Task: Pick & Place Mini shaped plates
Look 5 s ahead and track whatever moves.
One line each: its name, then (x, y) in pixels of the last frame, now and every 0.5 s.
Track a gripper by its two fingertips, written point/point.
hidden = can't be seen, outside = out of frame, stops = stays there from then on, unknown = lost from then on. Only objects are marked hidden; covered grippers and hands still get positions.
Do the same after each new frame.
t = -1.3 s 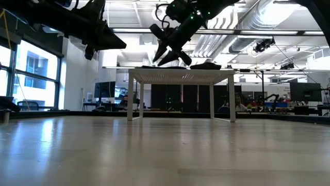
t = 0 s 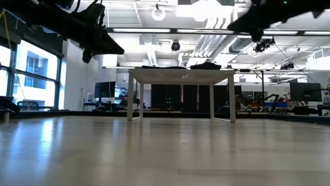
robot's left gripper: (124, 52)/(124, 52) (126, 45)/(126, 45) (121, 39)/(121, 39) (100, 47)/(100, 47) (90, 52)/(90, 52) (90, 55)/(90, 55) stops
robot's right gripper: (226, 27)/(226, 28) (250, 35)/(250, 35) (256, 37)/(256, 37) (252, 46)/(252, 46) (252, 46)/(252, 47) (252, 46)/(252, 46) (253, 57)/(253, 58) (258, 60)/(258, 61) stops

